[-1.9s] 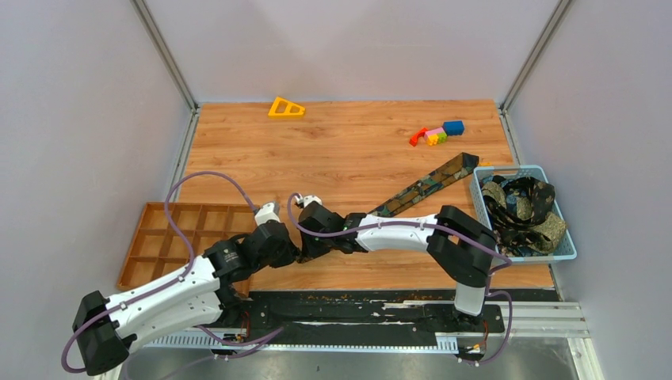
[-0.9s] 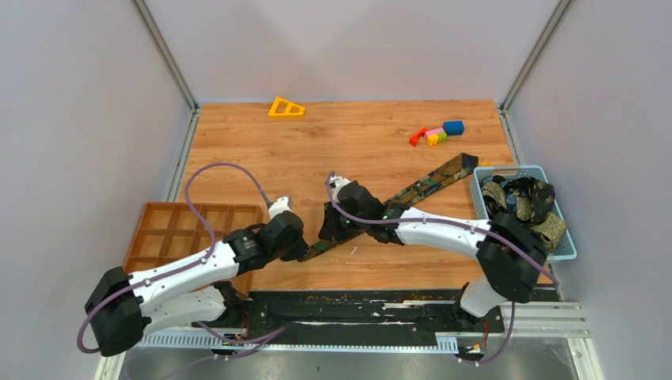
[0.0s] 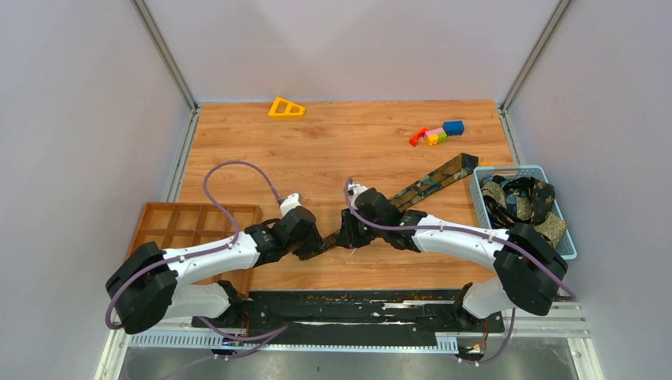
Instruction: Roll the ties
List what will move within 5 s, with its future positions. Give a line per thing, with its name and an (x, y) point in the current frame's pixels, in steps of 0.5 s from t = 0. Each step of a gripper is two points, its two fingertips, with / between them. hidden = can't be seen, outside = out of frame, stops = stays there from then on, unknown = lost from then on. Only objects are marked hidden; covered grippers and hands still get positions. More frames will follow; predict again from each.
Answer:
robot's left gripper: (314, 243)/(323, 241) (313, 240)/(322, 237) (299, 238)/(313, 233) (280, 248)/(296, 242) (284, 252)/(297, 248) (294, 253)/(305, 248) (299, 256)/(306, 252) (304, 253)/(308, 251) (305, 253)/(305, 253) (299, 259)/(299, 259) (296, 260)/(296, 260)
robot's right gripper: (337, 243)/(340, 242) (333, 244)/(337, 243) (320, 239)/(328, 237) (314, 241)/(319, 239) (320, 243)/(321, 243) (323, 246)/(324, 245) (321, 245)/(322, 245) (321, 245)/(322, 245) (321, 245)/(324, 245) (314, 243)/(319, 241) (314, 252)/(315, 251)

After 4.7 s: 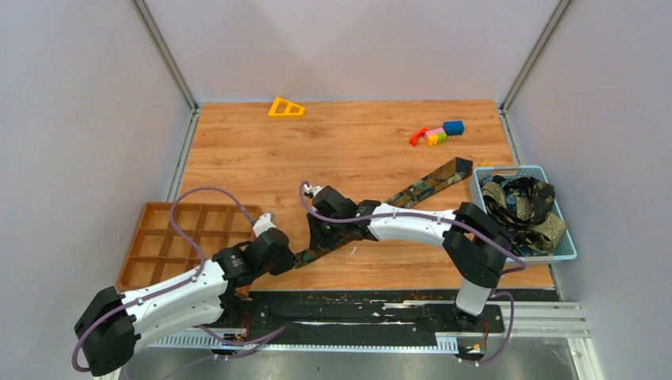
robot's left gripper: (297, 259)/(297, 259) (295, 260)/(295, 260) (297, 255)/(297, 255) (298, 251)/(298, 251) (295, 251)/(295, 251) (298, 248)/(298, 248) (295, 246)/(295, 246) (305, 242)/(305, 242) (312, 240)/(312, 240) (315, 238)/(321, 237) (316, 234)/(329, 231)
robot's right gripper: (312, 246)/(314, 245) (312, 253)/(313, 253) (310, 253)/(311, 253) (306, 255)/(307, 255) (311, 253)/(312, 252) (305, 243)/(306, 243) (300, 246)/(300, 246) (307, 239)/(308, 239) (317, 239)/(317, 238) (329, 236)/(330, 236) (334, 238)/(338, 236)

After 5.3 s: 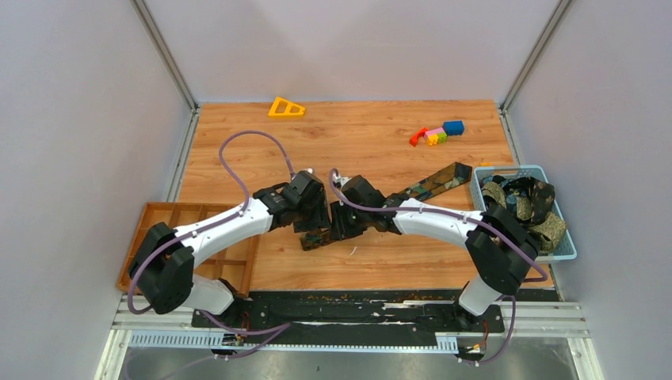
robot's left gripper: (314, 228)/(330, 224) (287, 225)/(309, 220) (278, 237)/(297, 234) (285, 230)/(301, 229) (288, 239)/(305, 237) (297, 239)/(312, 236) (299, 244)/(313, 241) (297, 247)/(309, 241) (301, 246)/(309, 237) (303, 242)/(307, 237) (305, 238)/(305, 238)
robot's right gripper: (331, 238)/(337, 236) (318, 232)/(327, 230) stops

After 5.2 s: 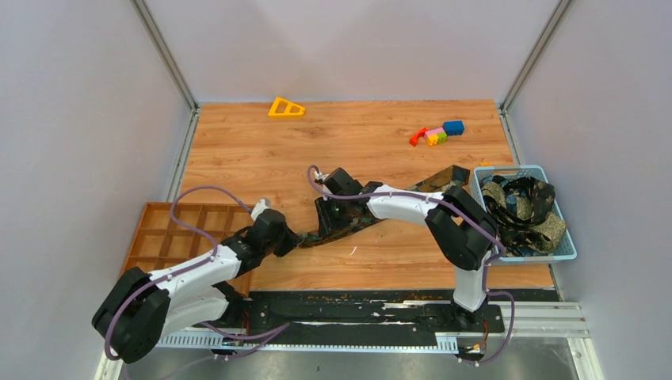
brown and green patterned tie: (384, 210) (372, 214) (367, 215) (366, 215) (367, 215) (368, 215) (369, 215) stops
robot's left gripper: (300, 239)/(300, 239) (283, 244)/(283, 244) (280, 243)/(280, 243) (279, 243)/(279, 243) (279, 241)/(279, 241) (285, 239)/(285, 239) (292, 237)/(292, 237) (299, 237)/(299, 237) (305, 237)/(305, 237) (305, 236)/(315, 232) (305, 230)/(316, 225)
robot's right gripper: (321, 234)/(327, 232) (310, 239)/(314, 237) (306, 242)/(308, 241) (305, 240)/(307, 239) (299, 242)/(301, 242) (297, 244)/(299, 243) (298, 244)/(300, 243) (307, 239)/(309, 238) (329, 232)/(331, 232) stops

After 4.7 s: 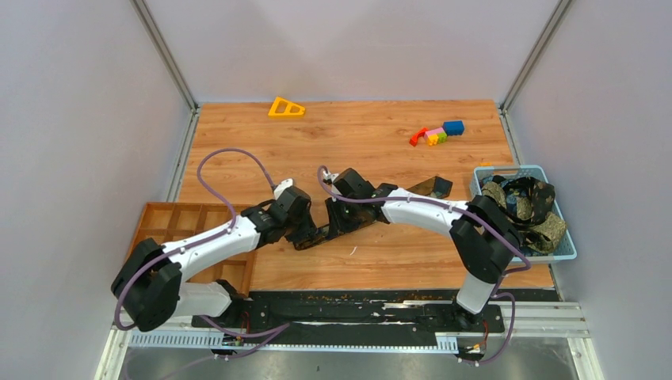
robot's left gripper: (306, 232)/(316, 229) (296, 225)/(312, 220) (260, 233)/(282, 226) (254, 242)/(276, 235) (260, 244)/(281, 238) (274, 243)/(294, 238) (283, 244)/(301, 240) (288, 242)/(304, 239) (287, 239)/(305, 235) (287, 244)/(300, 238) (298, 241)/(306, 236)
robot's right gripper: (330, 234)/(333, 233) (323, 231)/(330, 229) (302, 225)/(311, 222) (307, 229)/(312, 228) (311, 232)/(315, 231) (313, 235)/(316, 233) stops

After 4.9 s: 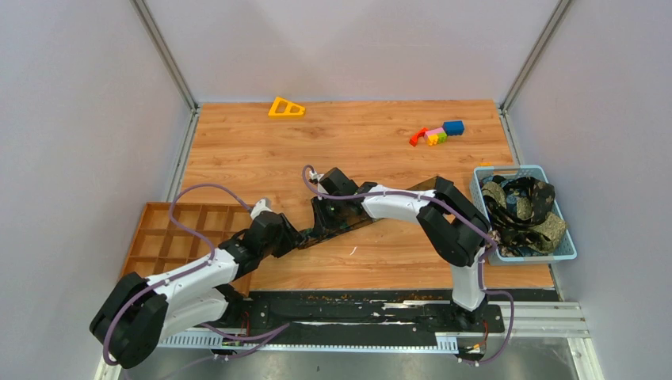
brown and green patterned tie: (373, 213) (371, 214) (369, 214) (362, 216) stops
robot's left gripper: (295, 243)/(304, 237) (305, 236)/(306, 236) (297, 236)/(298, 235) (287, 236)/(289, 235) (285, 237)/(286, 236) (284, 234)/(285, 234) (286, 234)/(288, 234) (292, 234)/(293, 234) (294, 233)/(306, 232) (297, 231)/(312, 229) (287, 221)/(305, 219)
robot's right gripper: (316, 233)/(319, 232) (318, 231)/(321, 230) (314, 225)/(320, 223) (306, 233)/(308, 232) (297, 239)/(299, 238) (291, 241)/(293, 240) (293, 241)/(295, 241) (310, 232)/(313, 231) (320, 230)/(323, 230) (320, 227)/(323, 226) (313, 228)/(324, 226)

